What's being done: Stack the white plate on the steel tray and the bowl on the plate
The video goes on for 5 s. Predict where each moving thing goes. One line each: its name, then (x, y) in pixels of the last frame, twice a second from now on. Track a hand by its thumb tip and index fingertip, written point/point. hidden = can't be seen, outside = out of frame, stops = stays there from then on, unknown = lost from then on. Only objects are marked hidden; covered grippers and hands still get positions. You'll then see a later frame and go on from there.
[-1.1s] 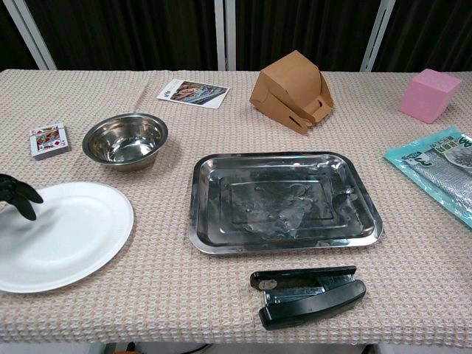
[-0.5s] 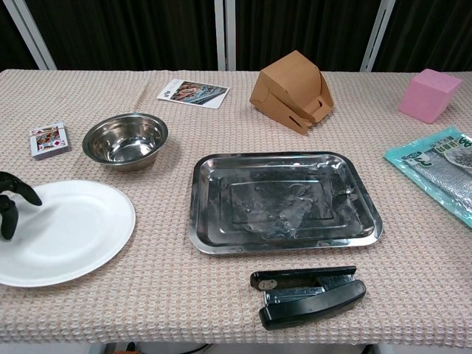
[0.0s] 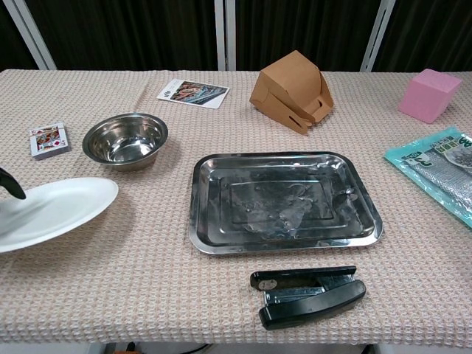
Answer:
white paper plate: (35, 216) (15, 148) (93, 110) (225, 152) (264, 178) (281, 186) (284, 191) (287, 198) stops
five-fingered robot hand: (0, 245)/(0, 225) outside (29, 138)/(32, 122) (156, 163)/(172, 152) (204, 184)/(217, 175) (228, 190)/(243, 180) (229, 195)/(256, 175) (221, 212)/(260, 167) (177, 175)/(223, 119) (87, 179)/(123, 130) (108, 173)/(127, 149)

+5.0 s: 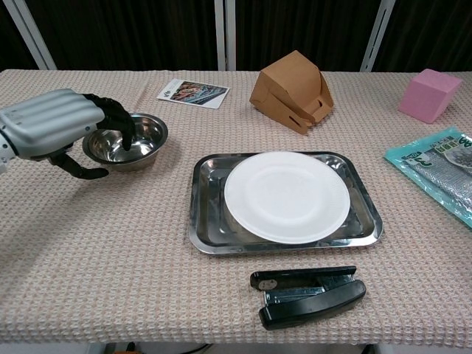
steel bowl: (125, 142) (131, 139) (162, 133) (210, 124) (274, 157) (296, 171) (298, 176) (294, 181) stops
five-fingered robot hand: (108, 173)/(127, 149) (118, 165)/(124, 156) (145, 160)/(146, 153) (186, 154)/(189, 147) (241, 184)/(246, 176) (263, 192)/(267, 186) (265, 195)/(269, 189) (260, 200)/(264, 194) (257, 212)/(285, 186) (252, 204)/(290, 176) (95, 152)/(117, 112)

